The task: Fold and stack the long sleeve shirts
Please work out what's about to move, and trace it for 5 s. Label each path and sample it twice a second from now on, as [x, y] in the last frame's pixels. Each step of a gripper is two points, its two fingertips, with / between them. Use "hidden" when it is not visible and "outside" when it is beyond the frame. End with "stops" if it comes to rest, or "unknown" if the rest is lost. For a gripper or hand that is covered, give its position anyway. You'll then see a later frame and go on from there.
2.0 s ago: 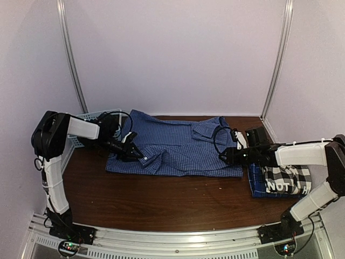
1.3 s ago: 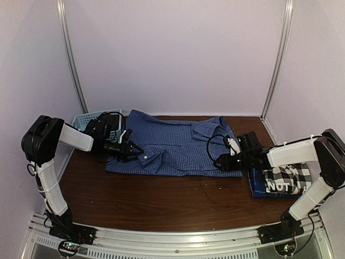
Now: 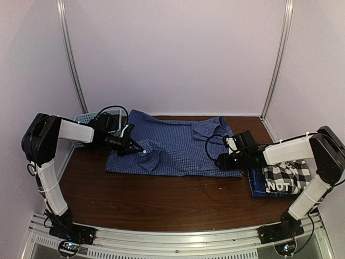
robot's left gripper: [142, 150]/[142, 150] [141, 152]/[141, 152] [140, 152]/[140, 151] [135, 157]/[137, 154] [131, 139]/[136, 137] [164, 165]/[168, 165] [161, 160]/[165, 160] [149, 163]/[153, 162] [147, 165]/[150, 164] [147, 164]/[151, 163] [149, 156]/[153, 155]
robot's right gripper: [215, 164]/[224, 163] [216, 165]/[225, 164] [217, 165]/[226, 165] [217, 165]/[226, 164] [214, 158]/[224, 157] [212, 157]/[221, 156] [207, 156]/[216, 155] [209, 159]/[218, 158] [213, 158]/[223, 156] [209, 158]/[218, 156] [190, 152]/[199, 150]

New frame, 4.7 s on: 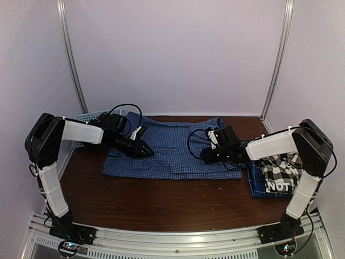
blue checked long sleeve shirt: [173, 149] [173, 149] [173, 149] [173, 150] [172, 151] [173, 153] [172, 160] [173, 168] [175, 173] stops
robot's left gripper: [150, 155]/[154, 154] [147, 162]/[151, 161] [145, 164]/[150, 163] [142, 165]/[146, 165] [153, 155]/[157, 154] [156, 166]/[160, 167] [159, 179]/[164, 180] [148, 188]/[153, 190] [146, 196]/[151, 197] [133, 161]/[149, 166] [114, 138]/[136, 142]
robot's right gripper: [201, 155]/[211, 153] [188, 155]/[196, 154] [198, 150]/[206, 150] [202, 148]/[210, 147] [197, 166]/[205, 163] [203, 169]/[212, 167] [208, 178]/[217, 176] [206, 189]/[215, 187] [210, 194]/[221, 192] [216, 159]/[231, 157] [216, 152]/[229, 152]

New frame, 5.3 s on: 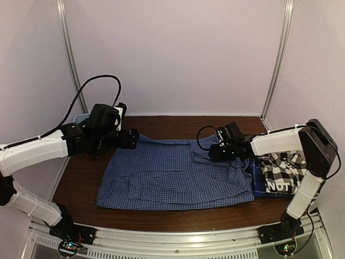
blue checked long sleeve shirt: [175, 173] [175, 173] [177, 170] [178, 169] [178, 170] [179, 170] [179, 170] [179, 169] [180, 165] [181, 169] [183, 171]
robot's left gripper: [117, 132]/[139, 136] [118, 124]/[138, 127] [133, 113]/[149, 122] [140, 133]/[149, 145] [141, 134]/[146, 145] [144, 135]/[148, 146] [142, 140]/[144, 146] [141, 141]/[141, 142] [136, 133]/[136, 133] [137, 148]/[137, 148] [130, 157]/[130, 158]
robot's right gripper: [209, 154]/[220, 154] [212, 147]/[213, 147] [222, 123]/[222, 123] [236, 119]/[236, 119] [236, 128]/[237, 128] [240, 126]/[240, 126] [242, 127]/[242, 127] [243, 128]/[243, 128] [250, 114]/[250, 114] [259, 118]/[259, 118] [265, 123]/[265, 123]

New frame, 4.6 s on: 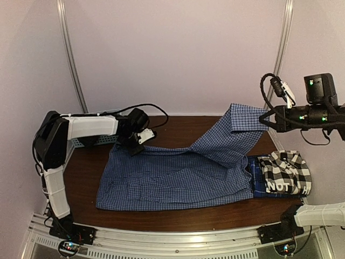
blue checked long sleeve shirt: [182, 169] [183, 172] [183, 173] [181, 176] [179, 179] [178, 179] stops
robot's left gripper: [136, 150]/[136, 150] [130, 158]/[130, 158] [130, 165]/[131, 166] [123, 172]/[128, 179] [130, 154]/[144, 170] [177, 141]/[189, 166] [189, 147]/[192, 173] [203, 145]/[204, 164] [208, 157]/[208, 159] [204, 160]/[204, 161] [207, 173]/[207, 174]
robot's right gripper: [260, 119]/[260, 119] [266, 123]/[266, 123] [271, 125]/[271, 125] [265, 139]/[265, 139] [240, 146]/[240, 146] [221, 145]/[221, 145] [220, 149]/[220, 149] [220, 152]/[220, 152] [220, 153]/[220, 153] [223, 152]/[227, 155] [240, 130]/[248, 131]

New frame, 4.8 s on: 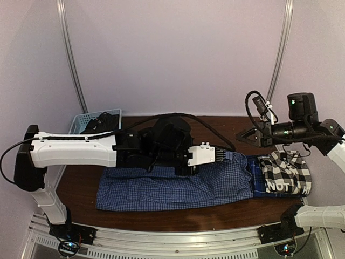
robot's left gripper: [206, 160]/[206, 160] [209, 196]/[209, 197] [203, 207]/[203, 207] [199, 198]/[199, 199] [197, 203]/[196, 204] [194, 208]/[194, 209] [195, 210]/[195, 211] [194, 209]/[194, 210] [193, 206]/[193, 207] stops
robot's right gripper: [236, 137]/[242, 138] [236, 137]/[246, 138] [232, 142]/[242, 144] [226, 155]/[236, 157] [222, 165]/[231, 168] [221, 165]/[228, 167] [227, 170]/[229, 171] [228, 168]/[231, 169] [230, 175]/[235, 176] [231, 177]/[233, 177] [234, 175]/[234, 175]

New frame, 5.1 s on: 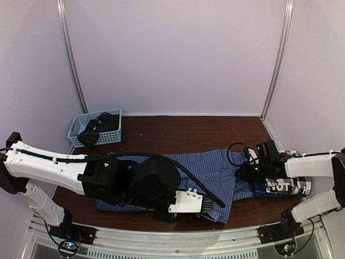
blue checked long sleeve shirt: [176, 182] [176, 180] [175, 178] [174, 177] [174, 177] [175, 176] [175, 175] [174, 180] stops
robot's left gripper: [191, 205]/[191, 206] [191, 182]/[191, 182] [180, 146]/[180, 147] [147, 139]/[147, 139] [142, 153]/[142, 153] [155, 135]/[156, 135] [157, 124]/[157, 123] [147, 149]/[147, 149] [134, 168]/[135, 167] [119, 171]/[130, 170] [130, 167]/[142, 167]
robot's right gripper: [235, 174]/[235, 174] [233, 176]/[239, 178] [239, 158]/[246, 160] [238, 162]/[246, 164] [235, 163]/[243, 165] [235, 166]/[242, 168] [234, 166]/[242, 168] [234, 167]/[241, 169] [233, 167]/[241, 169] [234, 165]/[242, 167] [228, 172]/[237, 173]

